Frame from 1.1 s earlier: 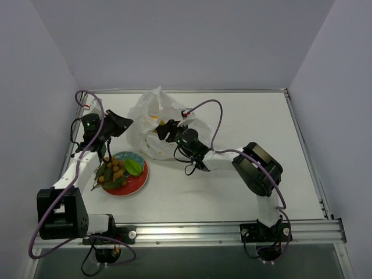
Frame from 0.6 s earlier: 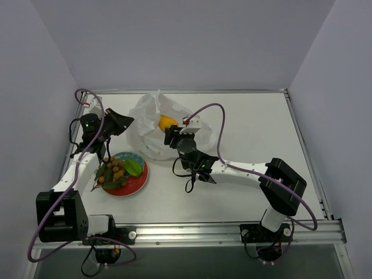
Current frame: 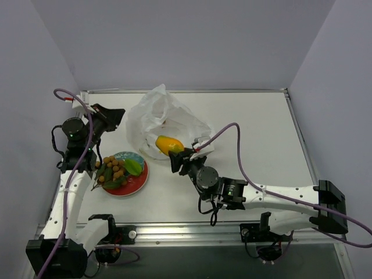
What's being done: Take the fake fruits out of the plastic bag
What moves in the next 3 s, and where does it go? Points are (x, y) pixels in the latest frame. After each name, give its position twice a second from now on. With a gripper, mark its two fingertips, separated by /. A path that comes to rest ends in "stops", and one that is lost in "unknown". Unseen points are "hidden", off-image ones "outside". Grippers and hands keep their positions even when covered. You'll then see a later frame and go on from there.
yellow-orange fake mango: (170, 145) (143, 181) (137, 178) stops
robot's left gripper: (124, 110)/(124, 110) (126, 130)/(126, 130) (128, 144)/(128, 144) (124, 145)/(127, 145) (121, 144)/(137, 147) (126, 141)/(142, 147) (127, 141)/(142, 146)
robot's right gripper: (171, 151)/(181, 149) (146, 184)/(153, 178) (138, 179)/(145, 173) (135, 182)/(151, 169) (150, 165)/(169, 153) (210, 152)/(230, 148) (231, 152)/(251, 153)

